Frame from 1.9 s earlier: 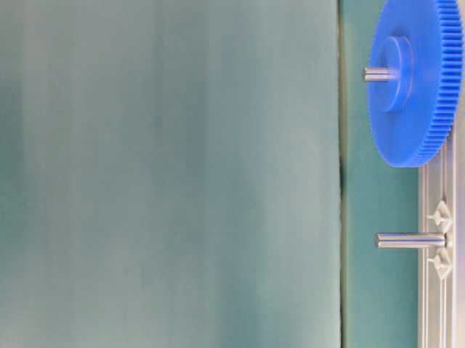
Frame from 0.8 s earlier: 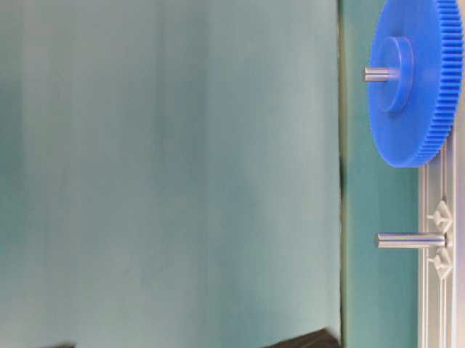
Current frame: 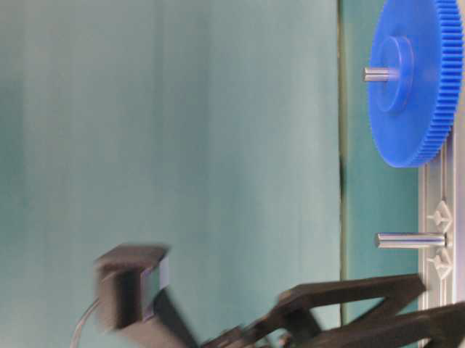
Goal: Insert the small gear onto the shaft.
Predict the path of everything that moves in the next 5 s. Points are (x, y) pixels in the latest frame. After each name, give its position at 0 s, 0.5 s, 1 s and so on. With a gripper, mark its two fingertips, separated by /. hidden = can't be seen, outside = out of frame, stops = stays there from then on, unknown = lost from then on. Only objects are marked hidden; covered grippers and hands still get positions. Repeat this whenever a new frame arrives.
small blue gear: hidden hidden hidden hidden hidden hidden hidden hidden hidden (445, 246) (371, 239)
black gripper: (464, 312)/(423, 285) outside outside outside outside outside outside outside outside (458, 261)/(430, 242) (368, 248)/(352, 236)

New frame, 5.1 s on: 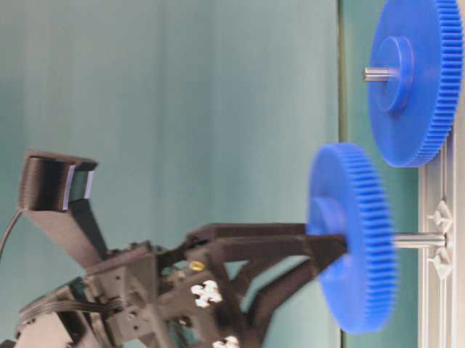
small blue gear: (352, 238) (346, 236) (377, 246) (377, 241) (383, 242) (409, 242) (413, 242) (413, 242) (420, 242) (427, 242) (427, 242)
black gripper: (345, 245)/(331, 234) (341, 240)/(328, 233) (375, 250)/(360, 240) (375, 243)/(360, 235) (378, 245)/(362, 237) (392, 253)/(367, 245) (383, 277)/(358, 268) (382, 310)/(358, 300) (410, 284)/(392, 278) (417, 241)/(406, 240) (333, 244)/(325, 241)

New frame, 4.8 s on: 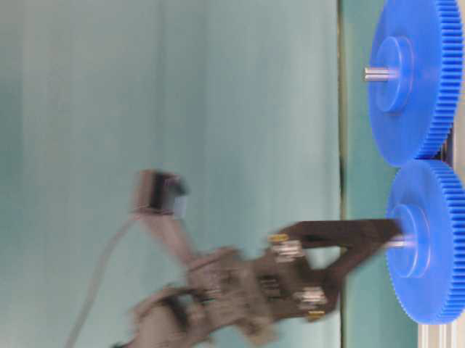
black gripper: (400, 228)/(389, 227) (256, 264)/(251, 258) outside outside outside outside outside outside outside outside outside

